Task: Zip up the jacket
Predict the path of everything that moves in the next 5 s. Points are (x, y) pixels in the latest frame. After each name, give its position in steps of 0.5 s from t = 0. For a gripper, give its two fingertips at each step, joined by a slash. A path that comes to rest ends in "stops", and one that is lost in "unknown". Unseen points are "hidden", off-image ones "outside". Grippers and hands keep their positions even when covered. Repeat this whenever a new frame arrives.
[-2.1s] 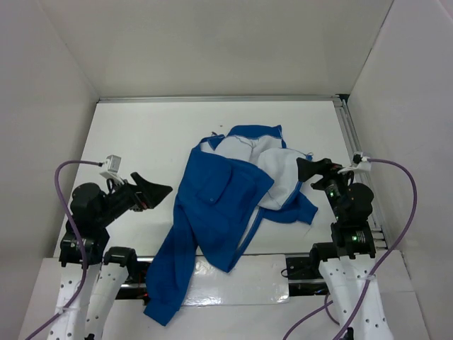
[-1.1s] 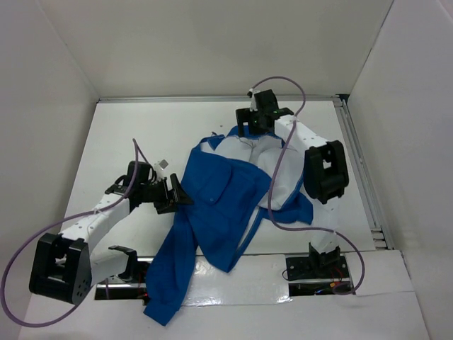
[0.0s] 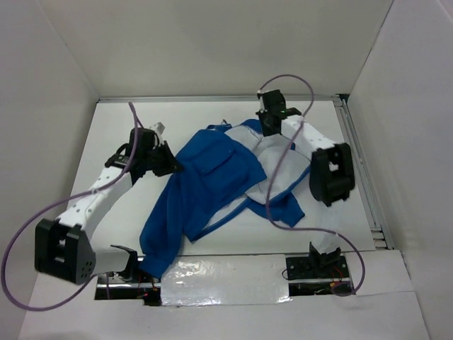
blue jacket with white lining: (224, 184) (213, 188) (201, 186) (211, 184) (211, 183) (211, 183) (222, 161) (244, 114) (247, 135) (237, 163) (237, 163)
robot's left gripper: (181, 169)/(181, 168) (168, 170)/(169, 170) (158, 145)/(158, 145) (173, 139)/(194, 132) (174, 179)/(192, 176) (185, 176)/(204, 169) (203, 173)/(204, 173) (200, 58)/(200, 58) (185, 167)/(189, 167) (172, 176)/(190, 170) (202, 154)/(222, 150)
robot's right gripper: (267, 132)/(267, 132) (287, 115)/(287, 115) (306, 100)/(306, 100) (254, 123)/(276, 127) (267, 155)/(288, 162) (260, 172)/(278, 179) (261, 171)/(261, 171) (289, 58)/(289, 58) (279, 164)/(291, 169) (280, 166)/(302, 175) (263, 168)/(283, 175)

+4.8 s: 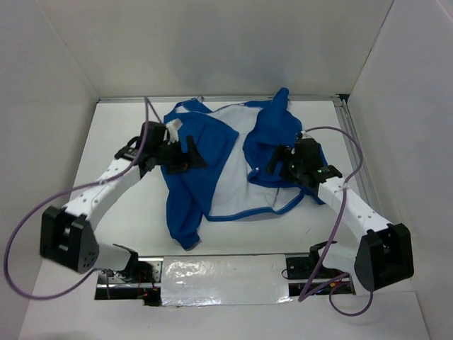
blue jacket with white lining: (237, 163) (237, 163) (237, 163) (237, 164) (240, 171) stops
robot's left gripper: (188, 171)/(206, 165) (217, 145)/(237, 143) (216, 153)/(216, 153) (214, 138)/(214, 138) (192, 216)/(196, 216) (179, 231)/(201, 228) (170, 236)/(192, 230) (169, 238)/(191, 230) (167, 238)/(189, 229) (170, 236)/(192, 228) (173, 238)/(194, 231)
robot's right gripper: (265, 169)/(286, 177) (266, 166)/(286, 174) (267, 167)/(287, 175) (266, 169)/(285, 177) (262, 178)/(281, 185) (256, 176)/(275, 183) (252, 179)/(252, 179) (264, 168)/(264, 168) (227, 208)/(247, 201) (241, 192)/(260, 194) (233, 194)/(250, 197)

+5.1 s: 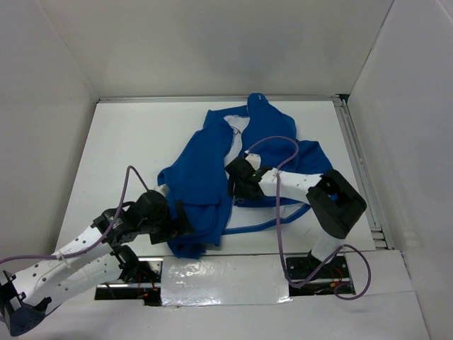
robot's left gripper: (173, 238)/(194, 231) (173, 238)/(194, 231) (173, 238)/(194, 231) (173, 238)/(194, 232) (172, 238)/(194, 232) (171, 239)/(193, 232) (194, 227)/(216, 229) (207, 238)/(230, 244) (220, 240)/(221, 240) (223, 228)/(223, 228) (221, 216)/(221, 216)
robot's right gripper: (231, 194)/(249, 197) (232, 191)/(250, 195) (237, 193)/(255, 196) (237, 194)/(254, 197) (251, 195)/(260, 197) (261, 195)/(263, 195) (268, 196)/(268, 196) (270, 201)/(270, 201) (269, 206)/(269, 206) (262, 206)/(262, 206) (251, 200)/(251, 200)

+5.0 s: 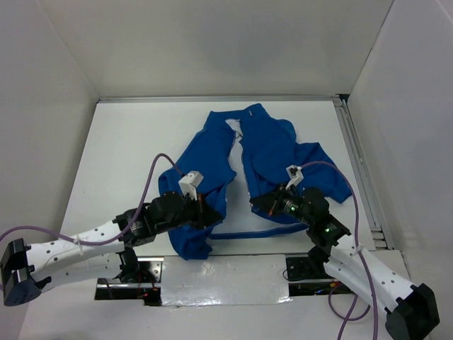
blue jacket with white lining: (246, 178) (246, 178) (246, 178) (246, 178) (246, 178) (246, 178) (245, 180) (244, 184) (242, 189) stops
robot's left gripper: (222, 215)/(222, 215) (216, 221)/(216, 221) (214, 222)/(214, 222) (213, 222)/(213, 222) (212, 223)/(212, 223) (210, 223)/(210, 223) (214, 213)/(214, 213) (225, 194)/(225, 194) (228, 198)/(228, 198) (228, 202)/(228, 202) (229, 202)/(229, 202)
robot's right gripper: (251, 200)/(251, 200) (253, 216)/(253, 216) (253, 214)/(255, 214) (249, 214)/(250, 214) (245, 216)/(249, 217) (244, 215)/(247, 215) (238, 195)/(238, 195) (237, 195)/(237, 195) (241, 196)/(241, 196) stops

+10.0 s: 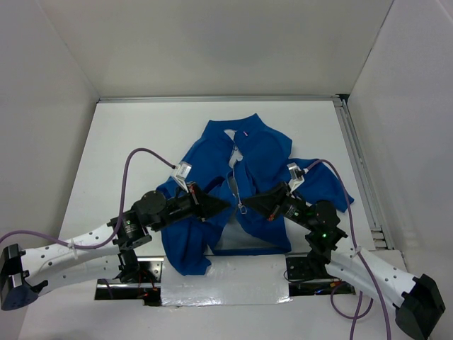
robot's left gripper: (229, 202)/(229, 202) (228, 202)/(228, 202) (228, 202)/(228, 202) (230, 204)/(230, 204) (231, 206)/(231, 206) (234, 213)/(234, 213) (230, 217)/(230, 217) (220, 226)/(220, 226) stops
robot's right gripper: (242, 199)/(242, 199) (241, 199)/(241, 199) (241, 198)/(241, 198) (241, 196)/(241, 196) (240, 195)/(240, 195) (239, 192)/(239, 192) (237, 198)/(237, 198) (233, 211)/(245, 204) (224, 229)/(235, 221) (222, 228)/(232, 223) (224, 225)/(230, 222)

